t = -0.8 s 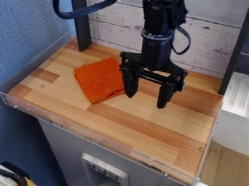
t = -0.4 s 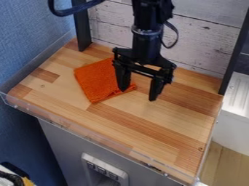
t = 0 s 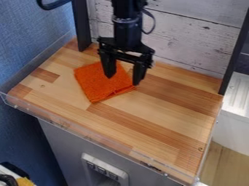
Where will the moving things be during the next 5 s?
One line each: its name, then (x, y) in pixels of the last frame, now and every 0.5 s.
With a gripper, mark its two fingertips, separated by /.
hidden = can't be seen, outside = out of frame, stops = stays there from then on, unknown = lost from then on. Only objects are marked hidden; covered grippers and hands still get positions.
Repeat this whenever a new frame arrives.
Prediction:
black robot gripper: (109, 78)/(135, 85) (95, 66)/(119, 72) (91, 61)/(107, 65) (95, 68)/(103, 71) (96, 77)/(99, 78) (94, 79)/(100, 81) (88, 76)/(96, 78) (85, 73)/(91, 75) (88, 77)/(92, 78) (92, 80)/(95, 81) (97, 81)/(100, 82)

